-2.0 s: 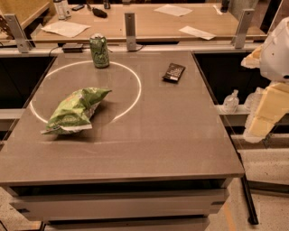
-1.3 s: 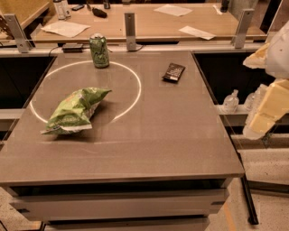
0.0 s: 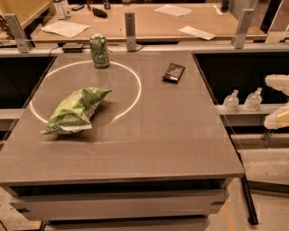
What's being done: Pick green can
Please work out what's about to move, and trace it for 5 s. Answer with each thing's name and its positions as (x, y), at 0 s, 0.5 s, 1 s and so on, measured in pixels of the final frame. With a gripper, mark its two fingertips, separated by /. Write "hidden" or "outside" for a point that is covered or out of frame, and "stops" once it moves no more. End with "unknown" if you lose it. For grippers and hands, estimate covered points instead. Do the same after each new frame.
robot gripper: (266, 123)/(266, 80) (261, 118)/(267, 77) (233, 102)/(254, 66) (204, 79)/(231, 52) (183, 68)/(206, 44) (168, 64)/(188, 40) (163, 63)/(185, 41) (149, 60)/(174, 40) (135, 58)/(163, 39) (129, 57)/(155, 38) (123, 56)/(149, 38)

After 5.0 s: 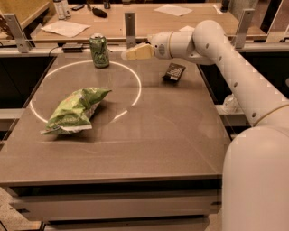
robot gripper: (123, 56)/(149, 38) (114, 53)/(139, 36) (107, 53)/(131, 35) (100, 54)/(124, 35) (96, 55)/(119, 36) (91, 56)/(114, 37) (86, 60)/(108, 39) (89, 63)/(112, 43) (94, 64)/(119, 43) (94, 61)/(121, 39) (90, 60)/(116, 37)

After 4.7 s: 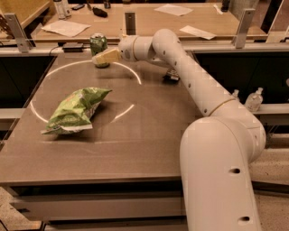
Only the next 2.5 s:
robot gripper: (93, 60)/(120, 38) (89, 60)/(114, 37) (84, 57)/(107, 37) (86, 52)/(99, 39) (87, 51)/(97, 40) (90, 45)/(102, 34)

